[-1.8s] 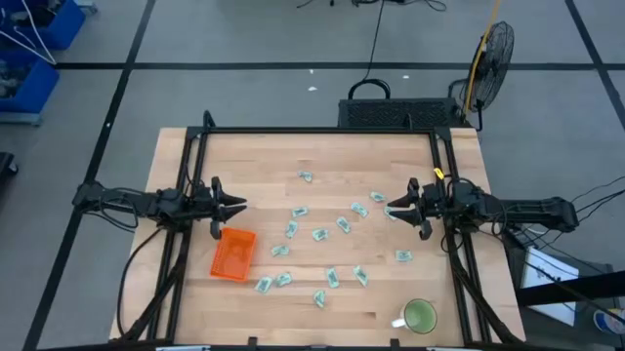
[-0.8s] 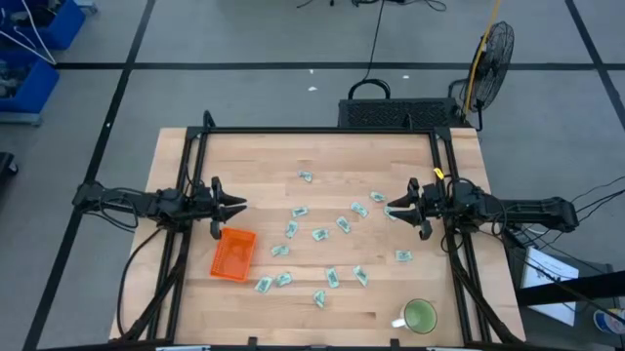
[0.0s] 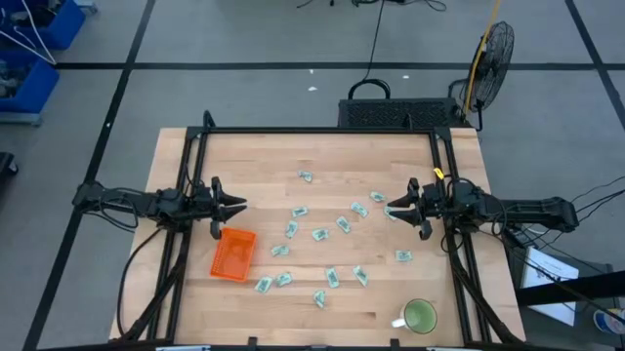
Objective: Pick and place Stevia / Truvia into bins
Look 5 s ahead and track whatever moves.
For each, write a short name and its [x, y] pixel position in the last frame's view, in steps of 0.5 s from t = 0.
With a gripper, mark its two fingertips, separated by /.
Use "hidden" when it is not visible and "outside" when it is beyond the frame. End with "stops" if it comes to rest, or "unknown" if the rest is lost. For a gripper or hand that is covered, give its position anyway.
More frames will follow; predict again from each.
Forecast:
robot's left gripper: [246, 202]/[247, 207] [246, 202]/[247, 207] [246, 202]/[247, 207] [246, 202]/[247, 207] [246, 202]/[247, 207] [246, 202]/[247, 207] [245, 198]/[245, 203] [233, 182]/[235, 188] [232, 179]/[233, 184] [233, 181]/[233, 186] [230, 173]/[231, 178]

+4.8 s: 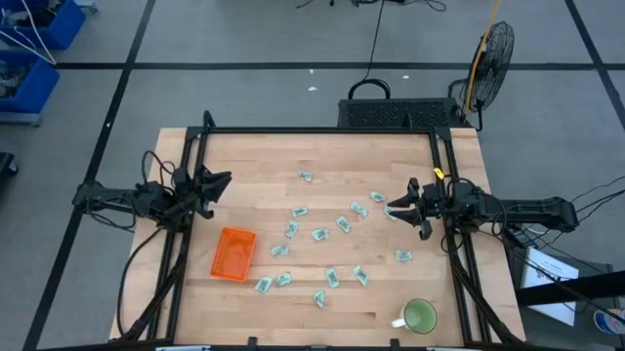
green sweetener packet: [377, 196] [377, 196] [377, 196] [377, 196] [377, 196] [377, 196] [377, 196] [377, 196] [377, 196] [351, 199] [306, 215]
robot's left gripper: [231, 174]/[231, 178] [230, 173]/[231, 177] [228, 158]/[230, 163] [259, 172]/[262, 178] [270, 179]/[273, 185] [275, 164]/[278, 169] [274, 158]/[277, 163] [274, 158]/[277, 163] [274, 157]/[277, 163] [271, 151]/[274, 156] [261, 138]/[265, 143]
robot's right gripper: [388, 214]/[387, 207] [388, 214]/[387, 207] [388, 215]/[387, 208] [389, 214]/[387, 207] [411, 196]/[409, 187] [381, 177]/[383, 169] [378, 199]/[380, 192] [381, 201]/[383, 195] [373, 194]/[373, 194] [346, 197]/[346, 197] [303, 218]/[303, 218]

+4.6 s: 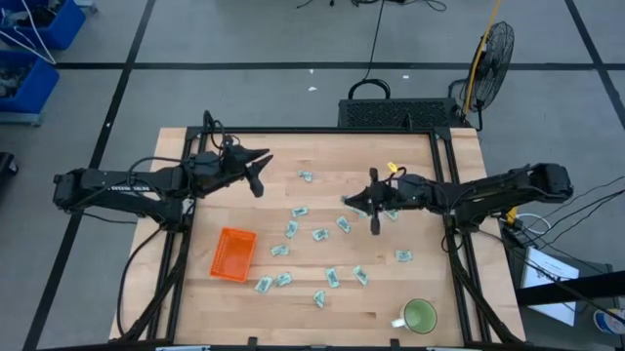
green sweetener packet: [346, 200] [296, 219] [253, 236] [243, 242] [244, 253] [244, 254] hidden hidden hidden hidden [244, 254]
robot's left gripper: [270, 150]/[273, 155] [254, 134]/[259, 138] [243, 131]/[248, 135] [244, 134]/[249, 138] [246, 136]/[251, 140] [264, 180]/[265, 186] [269, 256]/[267, 263] [267, 283]/[265, 290] [265, 288]/[264, 294] [259, 286]/[257, 292] [265, 282]/[265, 283]
robot's right gripper: [342, 201]/[342, 201] [290, 220]/[290, 220] [252, 237]/[252, 237] [243, 241]/[243, 241] [244, 244]/[243, 237] [271, 230]/[270, 223] [326, 193]/[327, 187] [340, 195]/[341, 189] [352, 198]/[353, 192] stops

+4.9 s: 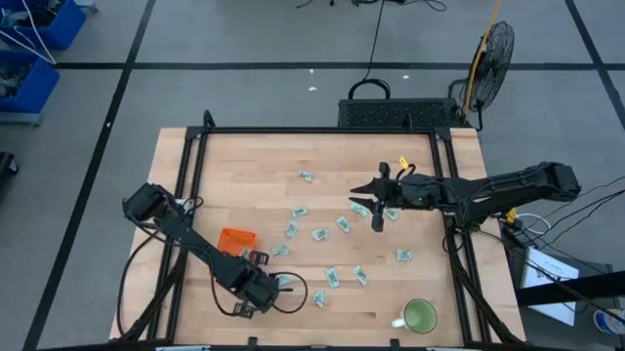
robot's left gripper: [262, 283]/[261, 288] [263, 255]/[263, 255] [236, 251]/[236, 251] [235, 247]/[236, 250] [256, 231]/[257, 236] [293, 177]/[295, 181] [299, 165]/[301, 169] [299, 170]/[301, 173] [300, 172]/[302, 176] [297, 180]/[298, 181] [272, 179]/[272, 179]

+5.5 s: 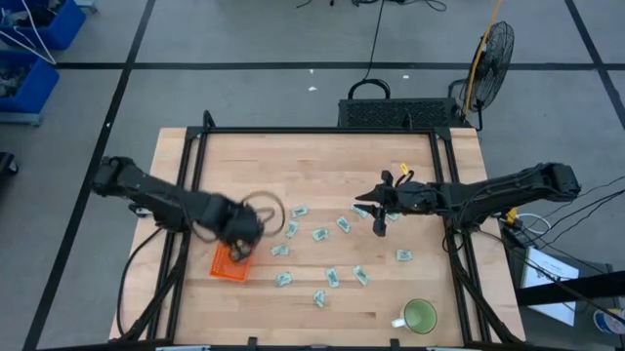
green sweetener packet: [283, 279] [283, 279] [283, 279] [283, 279] hidden hidden [242, 253] [239, 256] [234, 260] [230, 264] [228, 266]
robot's left gripper: [231, 235]/[231, 235] [221, 250]/[222, 253] [237, 250]/[239, 256] [286, 265]/[286, 272] [278, 283]/[278, 290] [277, 280]/[277, 284] [253, 252]/[253, 252] [226, 268]/[227, 268] [228, 268]/[229, 271] [233, 264]/[235, 269] [267, 238]/[269, 243]
robot's right gripper: [354, 204]/[355, 198] [354, 204]/[355, 199] [349, 217]/[349, 211] [342, 228]/[341, 222] stops

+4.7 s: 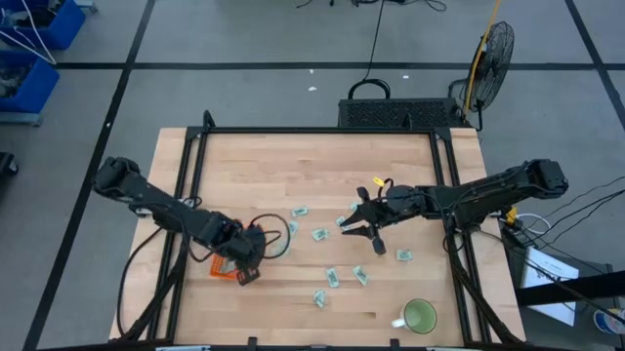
robot's left gripper: [250, 255]/[251, 260] [273, 236]/[275, 241] [280, 242]/[281, 247] [279, 247]/[279, 247] [279, 244]/[279, 245] [280, 241]/[280, 247] [279, 245]/[279, 250] [269, 233]/[269, 234] [241, 249]/[241, 249] [239, 262]/[239, 264] [238, 258]/[239, 263]

